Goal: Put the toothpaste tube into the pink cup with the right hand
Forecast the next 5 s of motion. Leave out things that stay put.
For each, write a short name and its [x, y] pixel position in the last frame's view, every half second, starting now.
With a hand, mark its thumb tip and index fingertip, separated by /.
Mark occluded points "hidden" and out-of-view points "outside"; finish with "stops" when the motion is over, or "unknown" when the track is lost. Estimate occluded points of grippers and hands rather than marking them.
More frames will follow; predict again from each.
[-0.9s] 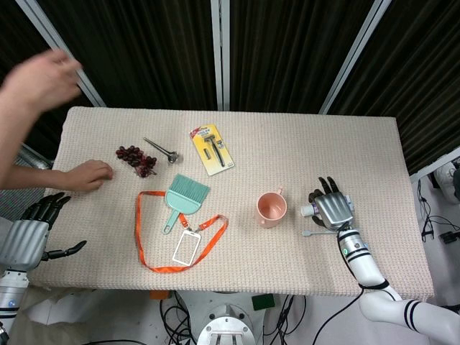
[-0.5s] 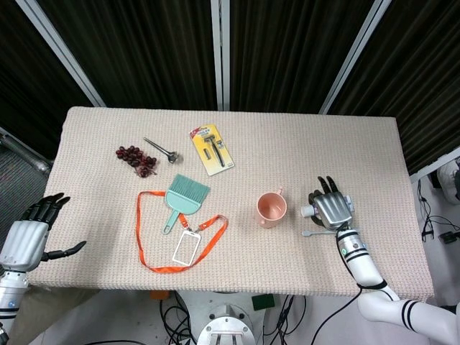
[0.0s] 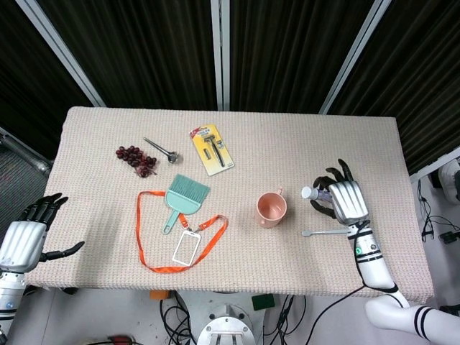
purple toothpaste tube with white cap: [330, 197] [279, 195] [273, 201] [268, 206] [264, 206] stops
right robot hand: [312, 201]/[315, 186] [276, 198]/[282, 182] [271, 205]/[275, 189] [265, 211]/[268, 194] [263, 213]/[266, 189] [275, 215]/[280, 179] [308, 228]/[309, 194] [333, 239]/[329, 217] [329, 235]/[327, 223] stops

